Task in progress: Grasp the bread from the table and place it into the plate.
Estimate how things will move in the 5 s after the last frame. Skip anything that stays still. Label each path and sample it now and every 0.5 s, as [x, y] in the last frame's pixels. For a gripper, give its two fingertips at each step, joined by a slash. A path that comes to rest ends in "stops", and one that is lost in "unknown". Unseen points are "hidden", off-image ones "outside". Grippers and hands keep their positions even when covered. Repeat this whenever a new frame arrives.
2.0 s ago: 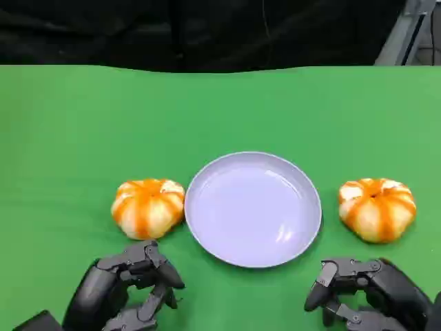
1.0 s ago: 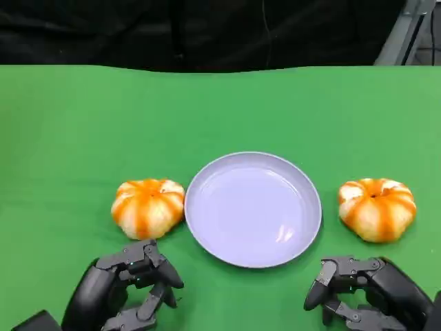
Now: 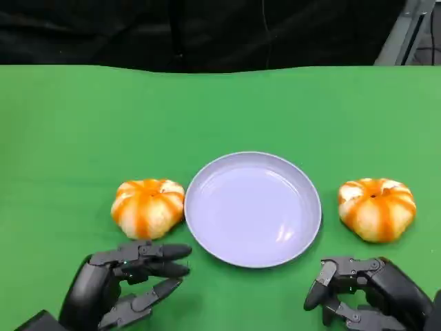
left gripper: [181, 281]/[191, 250] [177, 277]/[178, 225] [165, 264]/[157, 195] [161, 259]/[151, 186] [161, 251]/[155, 179] [160, 244]/[160, 172] [163, 242]/[163, 171] [163, 246]/[164, 179] [162, 245]/[163, 181] [163, 240]/[165, 180] [164, 239]/[165, 181]

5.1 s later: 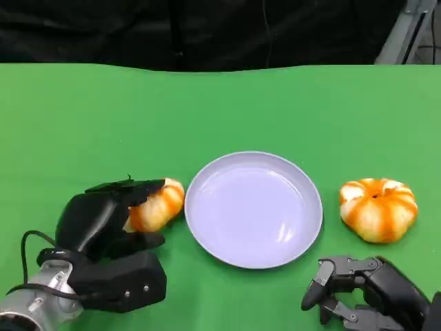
orange-striped bread roll: [148, 205] [148, 206] [148, 206] [148, 206] [147, 206] [146, 206] [146, 205] [146, 205] [152, 197] [163, 188] [175, 181]
left gripper: [164, 239]/[165, 181] [160, 238]/[166, 183] [156, 237]/[167, 185] [154, 237]/[167, 188] [154, 237]/[165, 193] [154, 237]/[163, 198] [154, 237]/[163, 199] [155, 237]/[163, 199] [159, 229]/[167, 191] [169, 223]/[177, 185] [179, 218]/[189, 179]

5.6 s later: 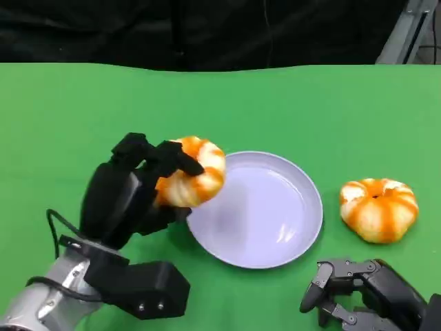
orange-striped bread roll: [189, 172] [218, 178] [243, 182] [255, 189] [258, 196] [256, 199] [257, 202] stops
left gripper: [191, 211]/[203, 172] [218, 215]/[232, 176] [241, 217]/[257, 178] [253, 220]/[271, 181] [255, 225]/[276, 186] [250, 225]/[275, 185] [260, 218]/[278, 171] [271, 207]/[280, 157] [265, 199]/[274, 147] [252, 188]/[260, 126] [243, 179]/[244, 111]
right gripper: [322, 325]/[302, 310] [320, 323]/[299, 310] [317, 323]/[296, 310] [314, 325]/[293, 312] [312, 326]/[290, 314] [311, 327]/[290, 315] [311, 328]/[289, 316] [311, 329]/[289, 317] stops

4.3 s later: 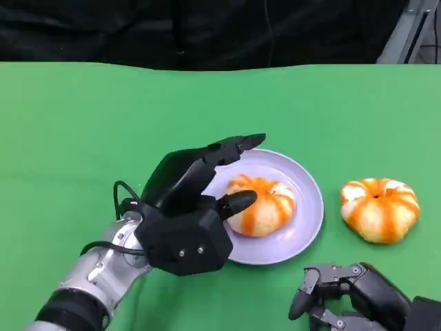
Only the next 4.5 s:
left gripper: [256, 195]/[265, 136] [247, 177]/[252, 112] [238, 181]/[234, 110] [202, 188]/[192, 119] [185, 193]/[176, 127] [175, 215]/[169, 152] [168, 241]/[164, 180] [164, 266]/[163, 209] [172, 282]/[174, 232] [167, 281]/[172, 235]

